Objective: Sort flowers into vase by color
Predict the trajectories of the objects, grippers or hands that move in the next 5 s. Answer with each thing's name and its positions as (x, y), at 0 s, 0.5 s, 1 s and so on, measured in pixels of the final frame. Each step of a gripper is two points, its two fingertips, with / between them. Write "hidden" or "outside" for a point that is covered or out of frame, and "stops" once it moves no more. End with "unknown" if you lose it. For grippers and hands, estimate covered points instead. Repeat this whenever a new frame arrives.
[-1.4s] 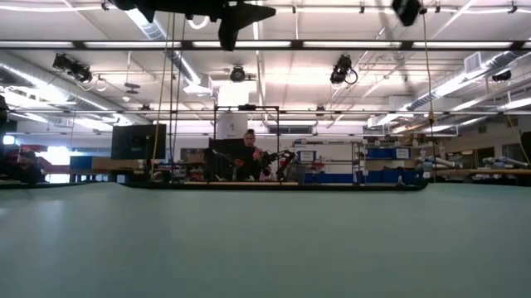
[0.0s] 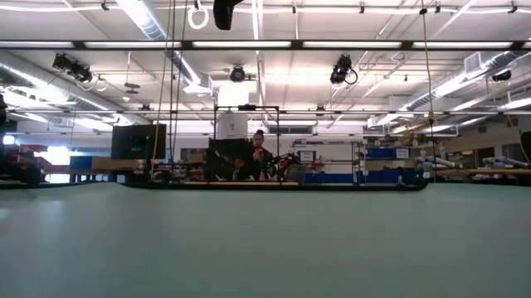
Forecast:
robot's left gripper: outside outside outside outside outside outside (183, 49)/(183, 49) (158, 65)/(158, 65) (152, 60)/(152, 60) (141, 65)/(141, 65) (145, 68)/(145, 68)
robot's right gripper: outside outside outside outside outside outside (412, 14)/(412, 14) (411, 56)/(411, 56) (416, 61)/(416, 61) stops

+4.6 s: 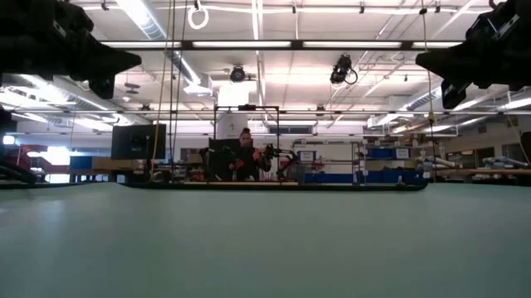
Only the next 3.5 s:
robot's left gripper: (139, 62)/(139, 62) (145, 68)/(145, 68) (145, 72)/(145, 72) stops
robot's right gripper: (416, 60)/(416, 60) (417, 64)/(417, 64) (419, 72)/(419, 72) stops

